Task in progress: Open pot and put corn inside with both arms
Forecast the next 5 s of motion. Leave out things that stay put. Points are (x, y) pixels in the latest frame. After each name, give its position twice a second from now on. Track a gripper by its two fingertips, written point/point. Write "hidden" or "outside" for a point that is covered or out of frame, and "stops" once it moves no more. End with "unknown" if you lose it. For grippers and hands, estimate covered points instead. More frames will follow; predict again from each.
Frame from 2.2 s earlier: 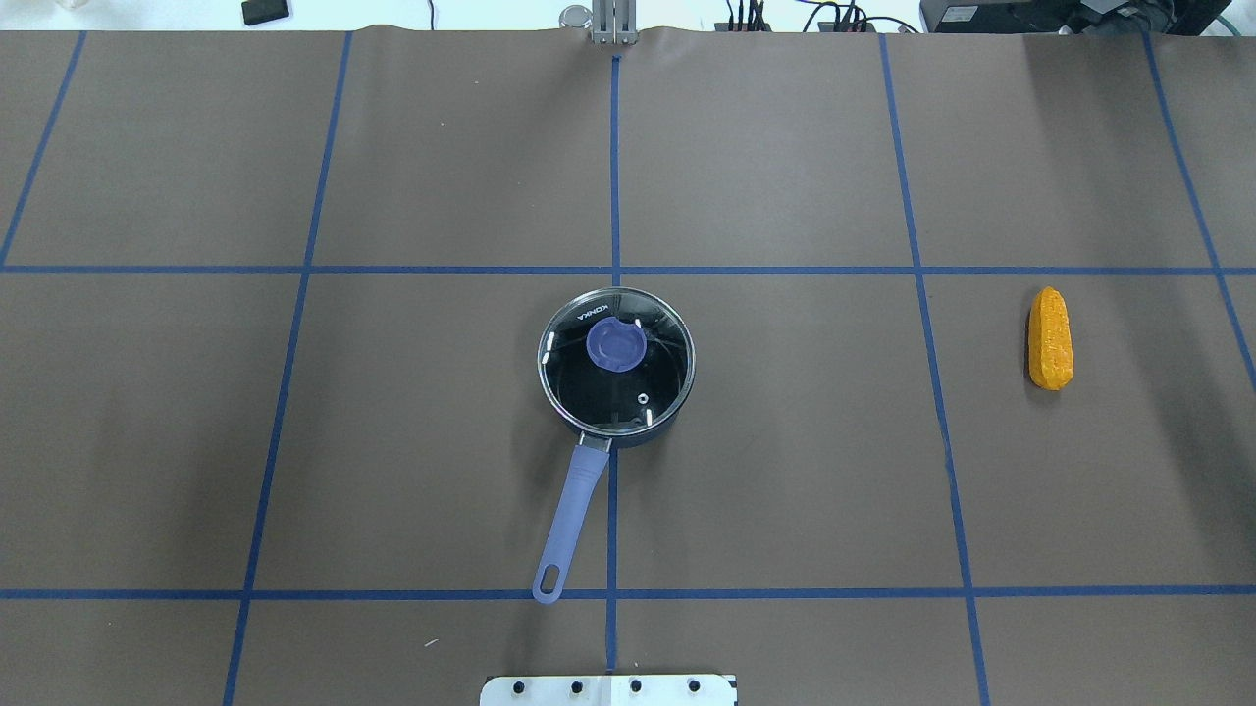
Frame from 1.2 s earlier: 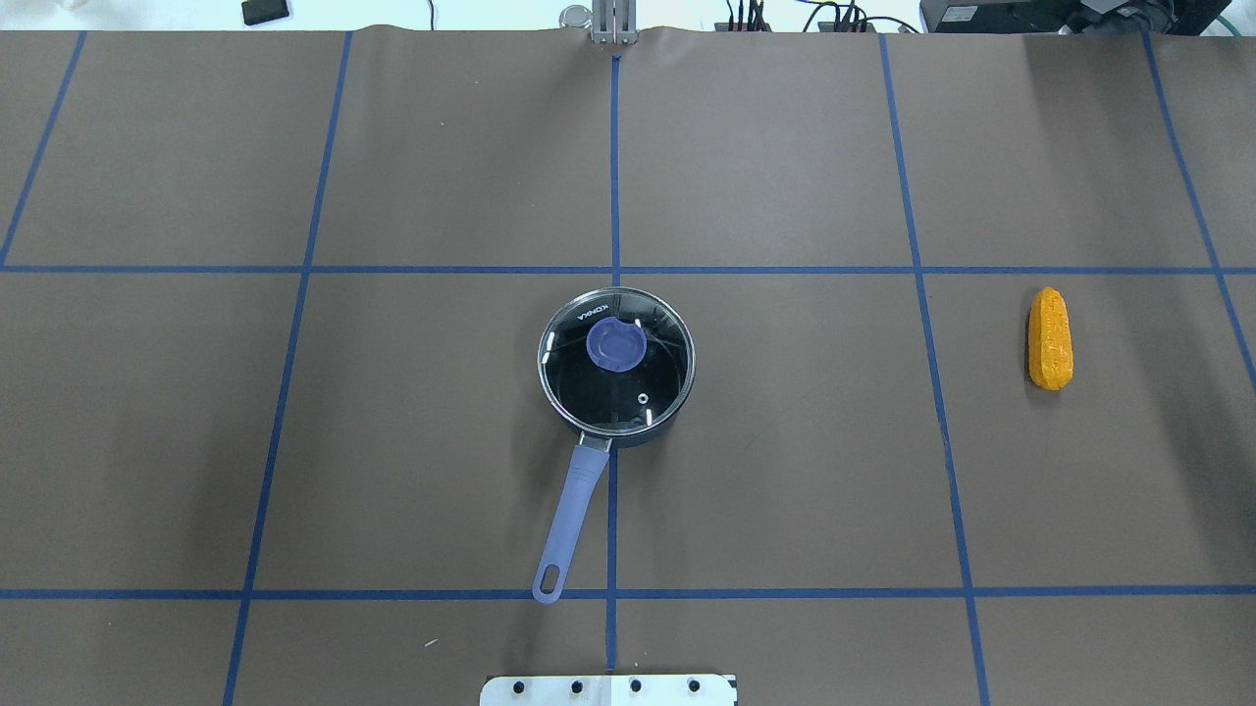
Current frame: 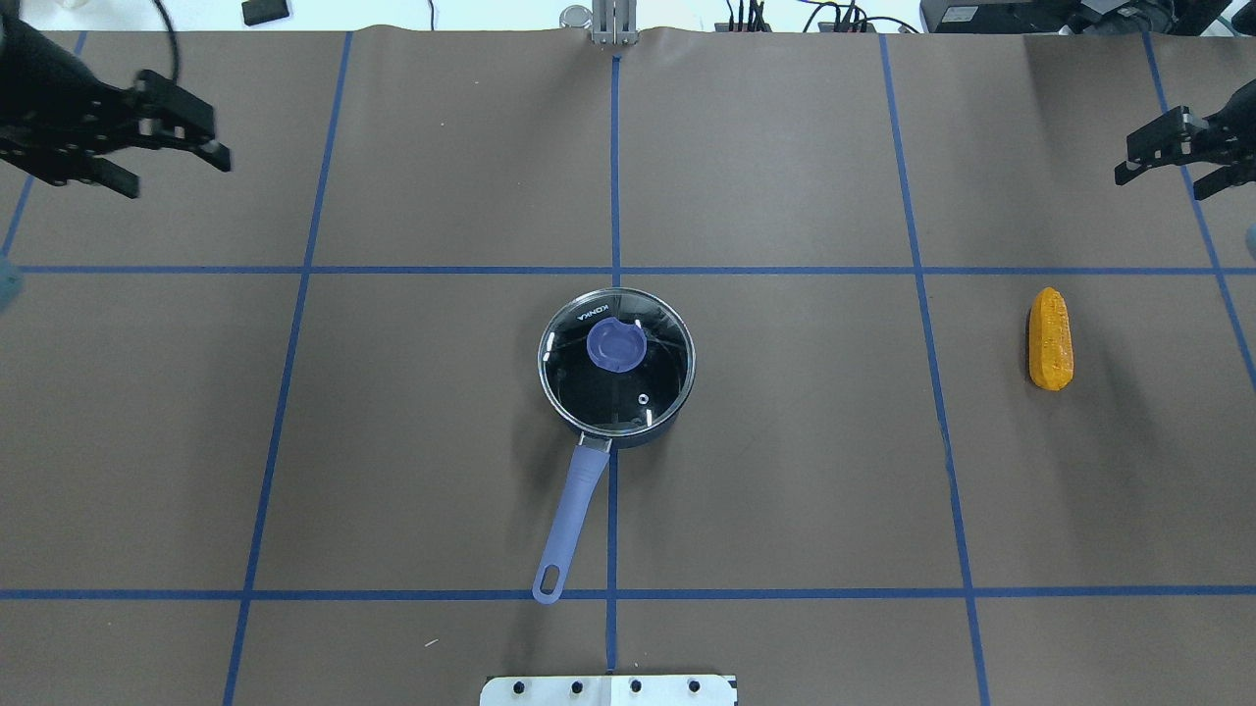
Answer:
robot's left gripper: (139, 186)/(225, 163) (340, 267)/(432, 241) (435, 284)/(525, 255) (503, 303)/(592, 275) (533, 307)/(620, 280) (536, 305)/(622, 279) (546, 312)/(631, 287) (565, 334)/(646, 313) (574, 341)/(652, 321) (578, 341)/(650, 323) (584, 341)/(644, 326)
robot's right gripper: (1118, 180)/(1191, 193) (1067, 215)/(1141, 225) (1041, 259)/(1114, 265) (1029, 296)/(1100, 298) (1013, 316)/(1083, 318) (1007, 331)/(1077, 332) (1015, 338)/(1081, 339) (1014, 337)/(1080, 338) (1014, 336)/(1079, 337) (1013, 335)/(1074, 337) (1011, 333)/(1064, 336)

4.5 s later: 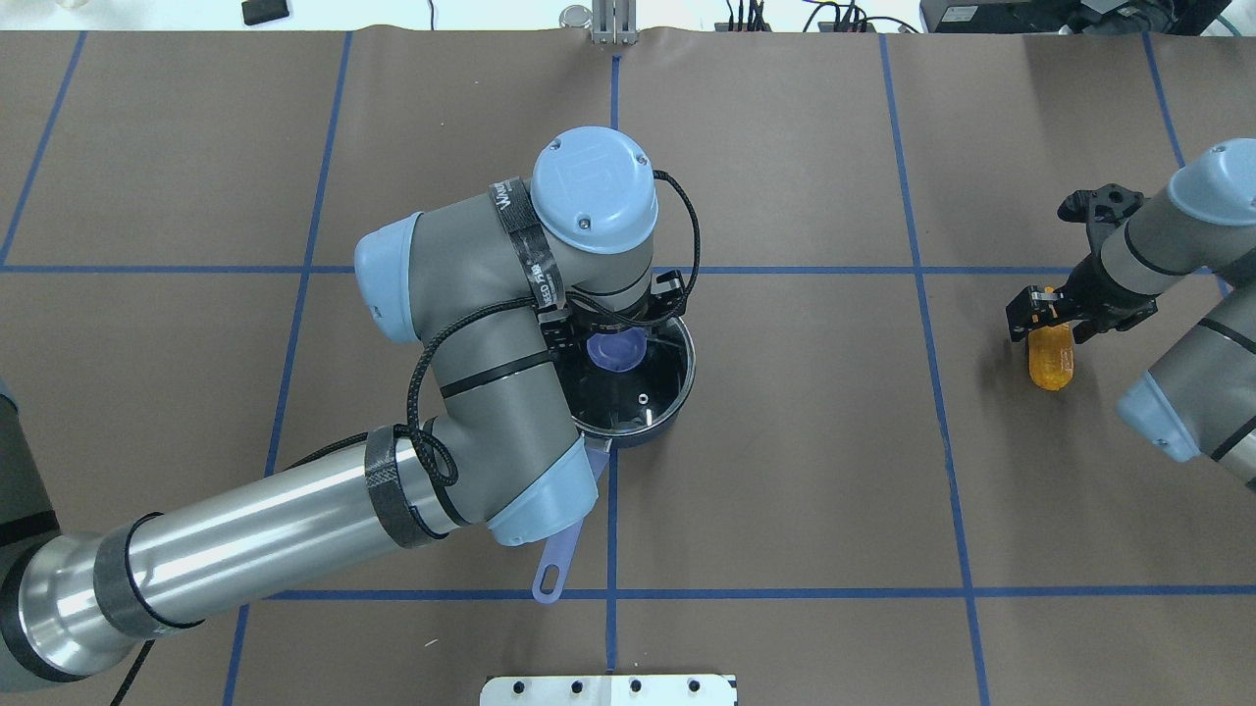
glass lid with blue knob: (616, 361) (617, 361) (618, 361) (620, 361) (620, 361) (584, 362) (487, 354) (392, 343) (299, 334) (217, 331) (157, 342)
yellow corn cob: (1050, 339) (1047, 339) (1044, 339) (1040, 339) (1038, 336) (1033, 307) (1007, 269) (946, 256) (868, 256) (783, 279) (723, 321)
robot's left gripper: (578, 341)/(651, 323) (584, 341)/(644, 326) (590, 339)/(643, 326) (591, 339)/(645, 325) (591, 338)/(646, 325) (560, 335)/(618, 325) (453, 327)/(512, 324) (353, 312)/(413, 313) (262, 305)/(319, 311) (181, 303)/(235, 314) (116, 304)/(164, 317)
robot's right gripper: (1013, 335)/(1074, 337) (1011, 333)/(1064, 336) (1013, 333)/(1057, 335) (1016, 333)/(1050, 335) (1015, 330)/(1047, 332) (1011, 299)/(1043, 303) (984, 258)/(1019, 264) (925, 234)/(962, 244) (841, 242)/(878, 255) (766, 251)/(804, 266) (699, 306)/(737, 319)

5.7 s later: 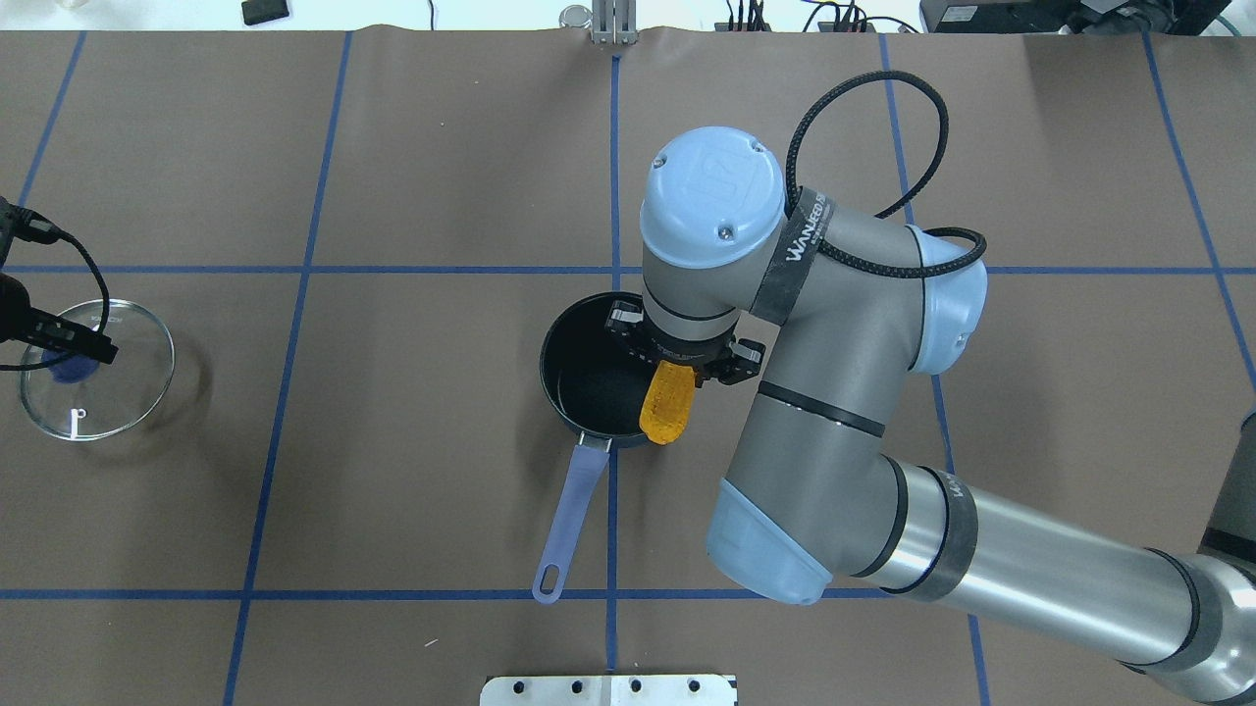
yellow corn cob: (671, 390) (668, 395) (665, 399) (658, 400) (641, 395) (622, 380) stops
robot's left gripper: (63, 339)/(110, 353) (59, 344)/(106, 359) (61, 343)/(111, 358) (55, 339)/(115, 358) (27, 315)/(94, 332) outside/(40, 311) outside/(0, 316) outside outside outside outside
robot's right gripper: (660, 367)/(698, 378) (655, 379)/(692, 390) (653, 379)/(691, 390) (651, 378)/(688, 389) (633, 373)/(669, 384) (613, 357)/(647, 367) (612, 351)/(646, 361) (599, 309)/(673, 330) (696, 214)/(775, 231) (901, 145)/(983, 147) (1117, 126)/(1198, 117)

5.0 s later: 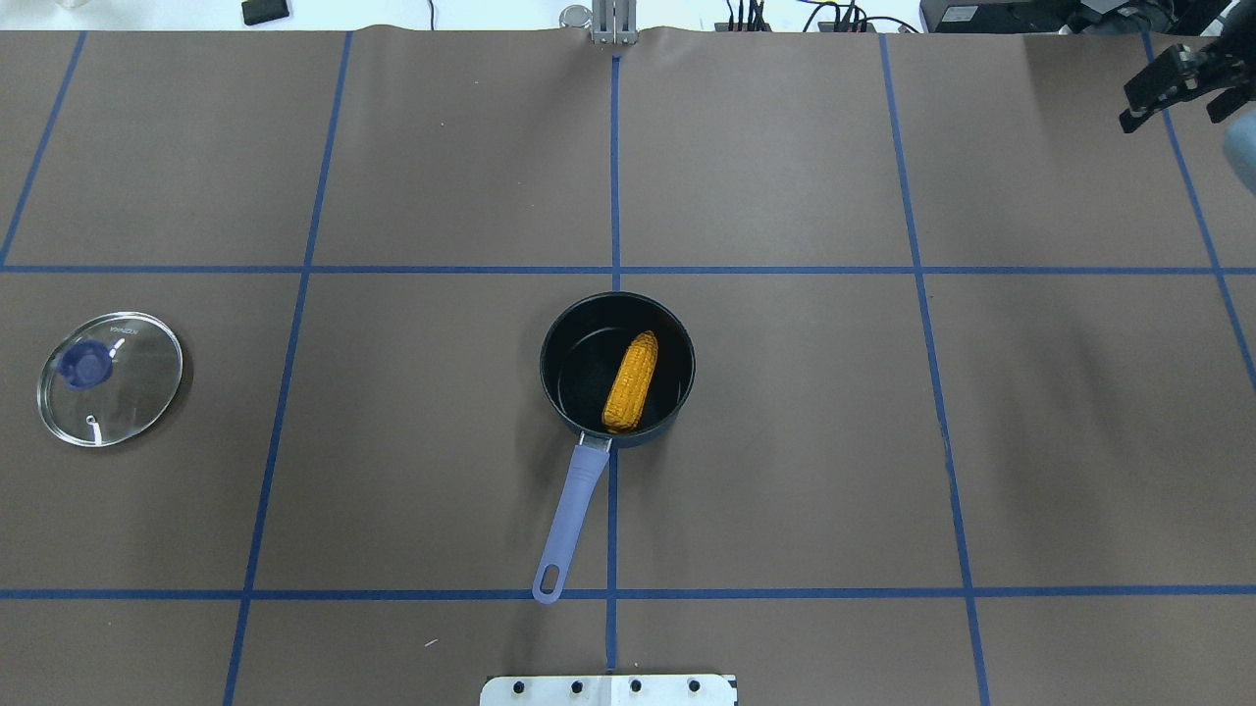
robot's right gripper: (1124, 127)/(1205, 117) (1241, 154)/outside outside outside outside outside outside outside outside stops

